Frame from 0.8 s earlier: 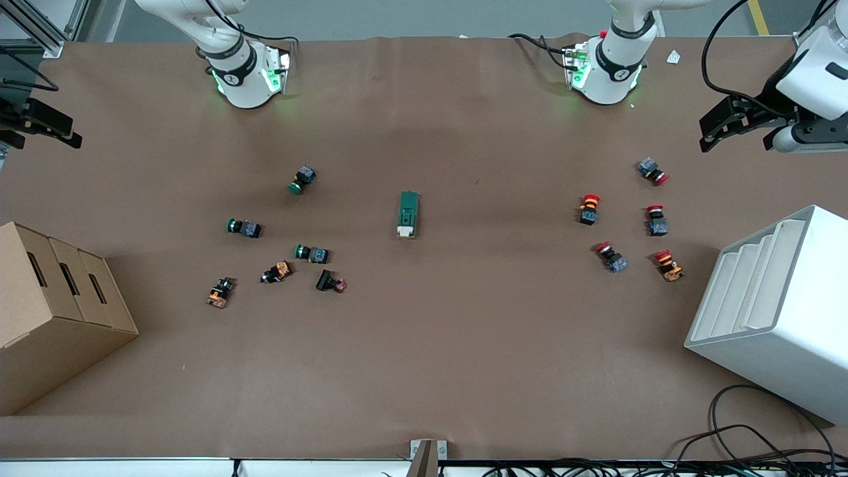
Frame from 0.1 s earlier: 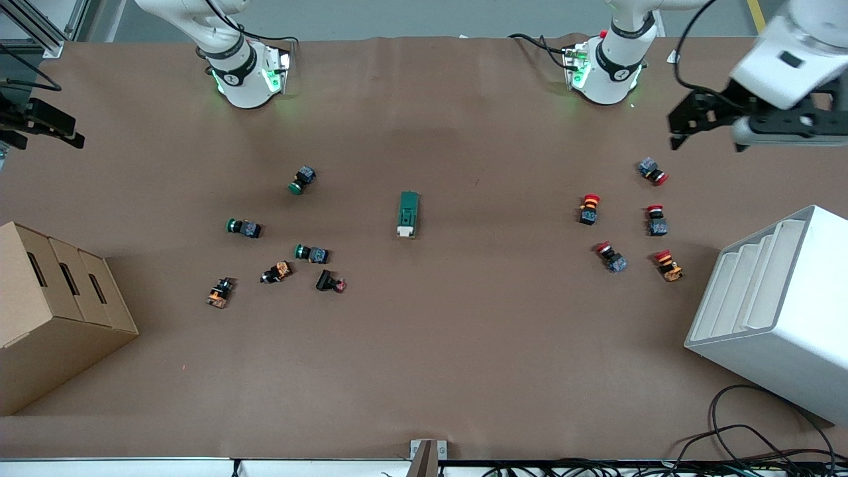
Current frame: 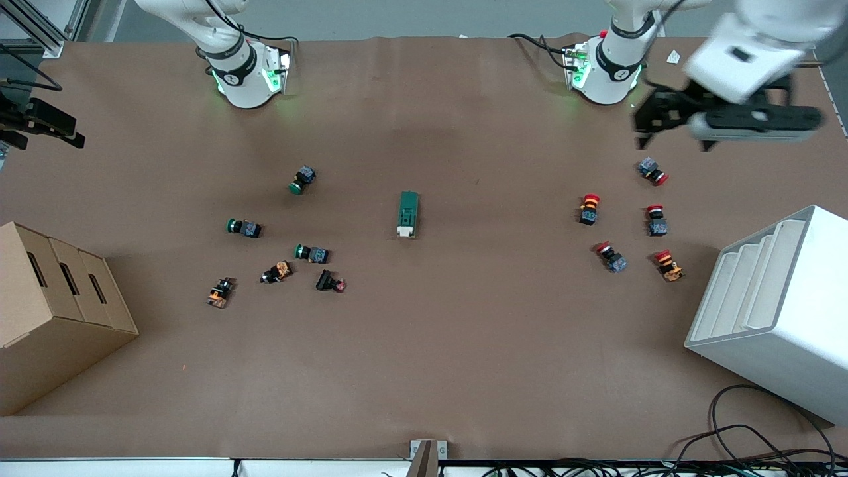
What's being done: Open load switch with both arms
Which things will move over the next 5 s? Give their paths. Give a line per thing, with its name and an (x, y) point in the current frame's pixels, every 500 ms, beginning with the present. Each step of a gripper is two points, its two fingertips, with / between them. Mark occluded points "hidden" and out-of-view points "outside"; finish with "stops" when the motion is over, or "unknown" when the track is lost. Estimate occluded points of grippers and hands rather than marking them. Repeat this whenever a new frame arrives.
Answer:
robot's left gripper: (641, 144)/(700, 146) (475, 154)/(523, 150) (414, 159)/(454, 151) (396, 172)/(430, 164) (386, 180)/(420, 177) (390, 192)/(424, 193) (395, 201)/(427, 202) stops
robot's right gripper: (29, 145)/(82, 143) (30, 145)/(84, 143) (30, 153)/(83, 152) (72, 207)/(118, 209) (200, 212)/(236, 235) (335, 241)/(351, 273) (379, 234)/(388, 267) (397, 209)/(406, 242) (394, 201)/(404, 234) (390, 185)/(401, 219) (391, 174)/(402, 206)

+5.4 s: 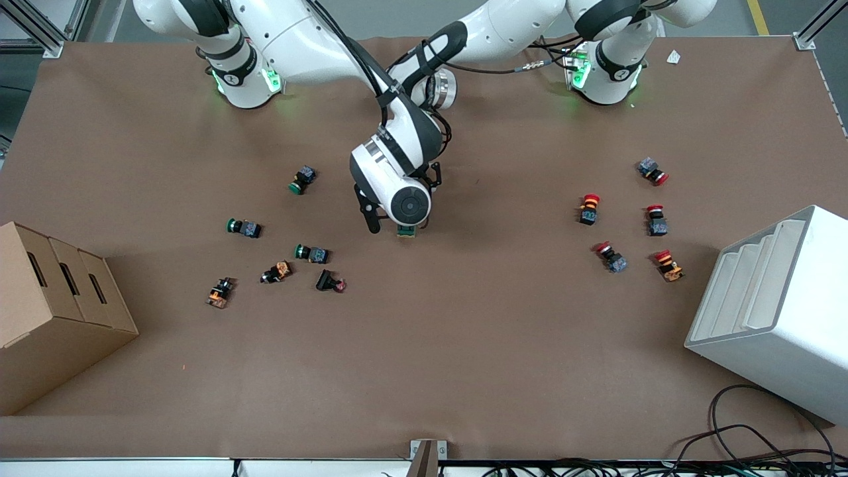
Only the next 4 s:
robot's left gripper: (396, 202)/(429, 203) (398, 201)/(430, 202) (392, 199)/(425, 197) (392, 195)/(428, 187) (433, 212)/(476, 198) (538, 220)/(593, 207) (669, 166)/(732, 166) (673, 130)/(733, 134) (702, 125)/(763, 131)
robot's right gripper: (391, 172)/(403, 203) (338, 201)/(362, 229) (199, 247)/(240, 258) (90, 252)/(134, 252) (67, 249)/(112, 250) (64, 244)/(110, 245) (36, 191)/(87, 192) (23, 150)/(75, 150) (14, 141)/(68, 141)

